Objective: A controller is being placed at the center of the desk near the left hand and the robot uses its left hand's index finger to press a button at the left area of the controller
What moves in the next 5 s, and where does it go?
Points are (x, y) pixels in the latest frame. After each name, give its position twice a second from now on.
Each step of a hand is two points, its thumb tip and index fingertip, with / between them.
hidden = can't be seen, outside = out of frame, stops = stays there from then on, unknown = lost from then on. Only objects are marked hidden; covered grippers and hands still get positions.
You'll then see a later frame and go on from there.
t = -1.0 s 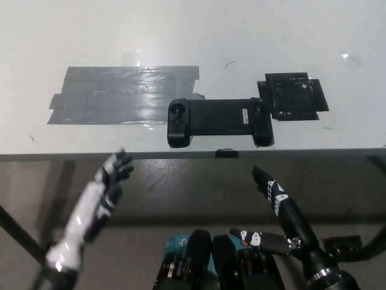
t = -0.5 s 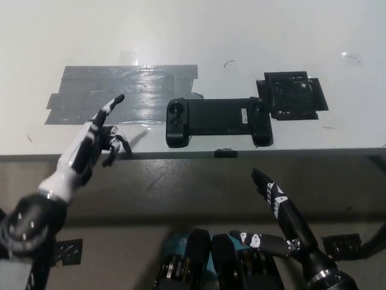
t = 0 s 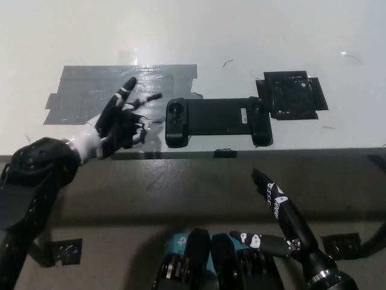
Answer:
left robot hand: (134, 79)/(160, 95) (156, 92)/(180, 123) (147, 82)/(175, 111) (148, 81)/(176, 110) (151, 92)/(176, 121) (145, 94)/(171, 123) (143, 91)/(171, 120) (144, 92)/(171, 120) (146, 92)/(172, 120) (150, 90)/(176, 118) (154, 82)/(176, 110)
right robot hand: (231, 233)/(254, 170) (230, 231)/(253, 167) (229, 231)/(252, 167) (229, 228)/(251, 164) (228, 227)/(250, 161) (227, 225)/(250, 161) (227, 226)/(249, 161) (227, 226)/(248, 161) (226, 225)/(248, 159) stops

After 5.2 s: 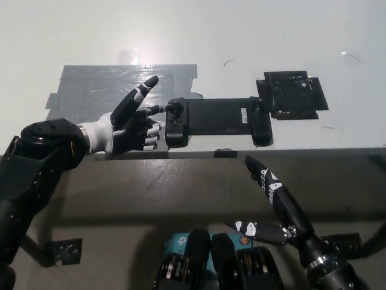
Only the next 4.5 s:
left robot hand: (156, 78)/(176, 107) (155, 82)/(176, 110) (158, 91)/(179, 118) (163, 94)/(179, 118) (169, 98)/(180, 118) (173, 102)/(179, 119) (177, 109)/(184, 126) (165, 101)/(194, 117) (142, 131)/(182, 137) (134, 204)/(167, 198)
right robot hand: (226, 223)/(247, 156) (225, 222)/(247, 155) (225, 221)/(246, 153) (225, 220)/(246, 153) (225, 219)/(246, 152) (224, 219)/(245, 152) (224, 219)/(245, 152) (225, 220)/(245, 152) (226, 226)/(246, 160) (227, 234)/(247, 172)

